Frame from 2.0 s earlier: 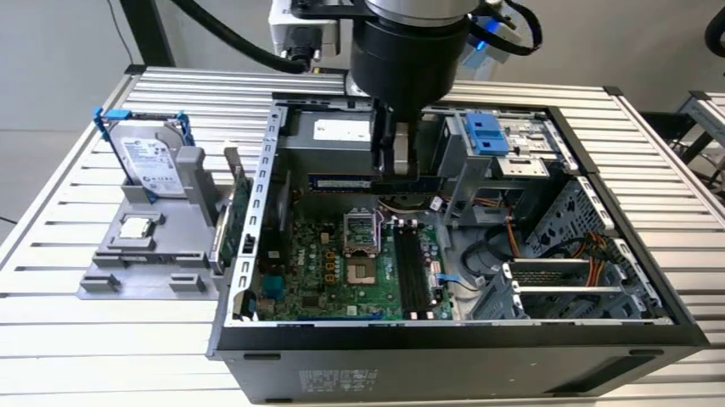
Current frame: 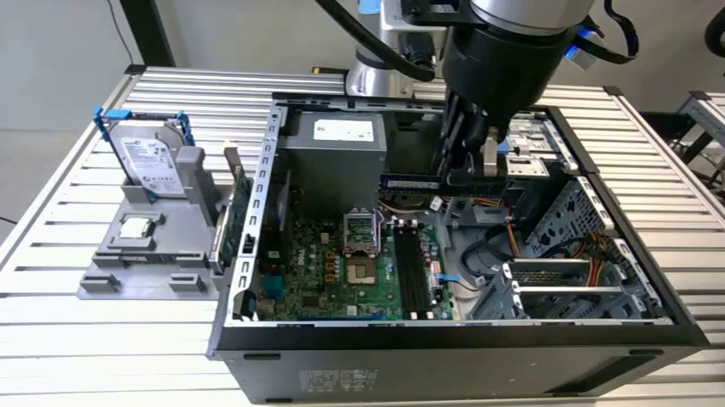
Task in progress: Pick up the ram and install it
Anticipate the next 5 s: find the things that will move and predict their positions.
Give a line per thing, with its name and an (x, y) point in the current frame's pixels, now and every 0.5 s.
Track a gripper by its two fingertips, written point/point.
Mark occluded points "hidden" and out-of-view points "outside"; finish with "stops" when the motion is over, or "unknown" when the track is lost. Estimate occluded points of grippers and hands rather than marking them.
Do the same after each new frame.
RAM stick: (444, 184) (445, 178) (446, 171) (447, 168) (447, 168) stops
gripper: (449, 188)/(449, 188) (449, 179)/(449, 179) (449, 172)/(449, 172) stops

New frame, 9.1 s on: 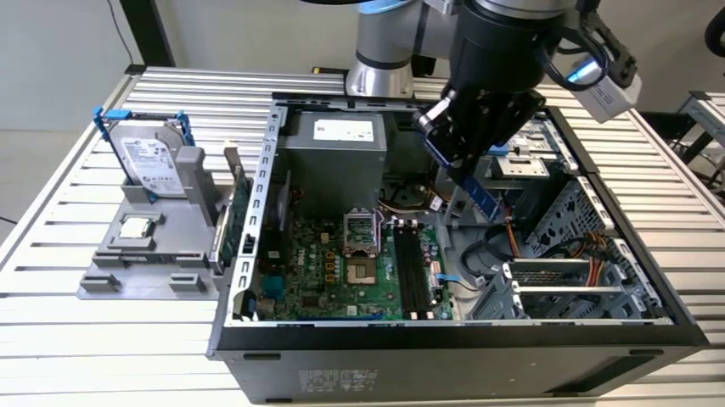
RAM stick: (460, 173) (460, 174) (460, 174) (460, 175) (458, 178) (456, 181) (455, 183) (452, 187) (450, 190) (448, 194) (446, 199)
gripper: (459, 177)/(459, 177) (459, 177)/(459, 177) (459, 178)/(459, 178) (459, 179)/(459, 179) (457, 183)/(457, 183) (455, 188)/(455, 188) (454, 187)/(454, 187) (452, 191)/(452, 191) (450, 195)/(450, 195) (447, 197)/(447, 197) (445, 201)/(445, 201)

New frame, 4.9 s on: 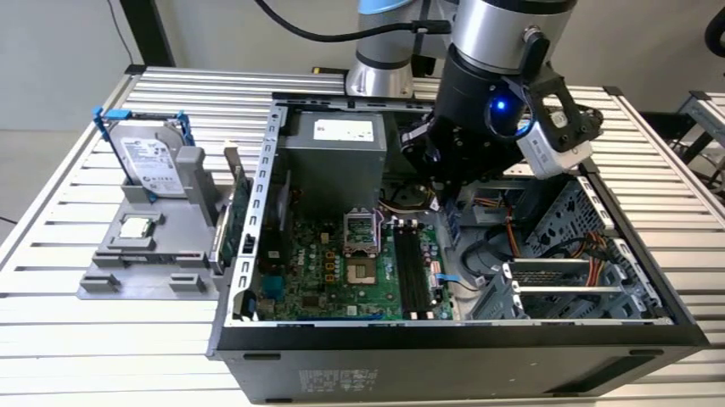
RAM stick: (446, 198) (446, 204) (445, 208) (446, 213) (448, 215) (449, 217) (449, 220) (447, 225) (444, 230) (441, 234) (439, 238)
gripper: (445, 200)/(445, 200) (446, 205)/(446, 205) (446, 210)/(446, 210) (446, 215)/(446, 215) (448, 219)/(448, 219) (451, 221)/(451, 221) (450, 224)/(450, 224) (448, 228)/(448, 228) (445, 232)/(445, 232) (443, 237)/(443, 237) (441, 242)/(441, 242)

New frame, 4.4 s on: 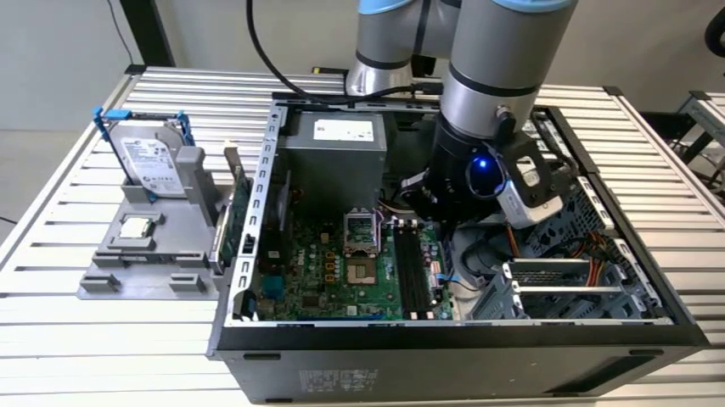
RAM stick: (442, 233) (439, 237) (437, 242) (434, 247) (433, 249) (431, 251) (430, 253) stops
gripper: (443, 236)/(443, 236) (442, 241)/(442, 241) (440, 246)/(440, 246) (437, 251)/(437, 251) (435, 255)/(435, 255) (434, 256)/(434, 256) (430, 257)/(430, 257) stops

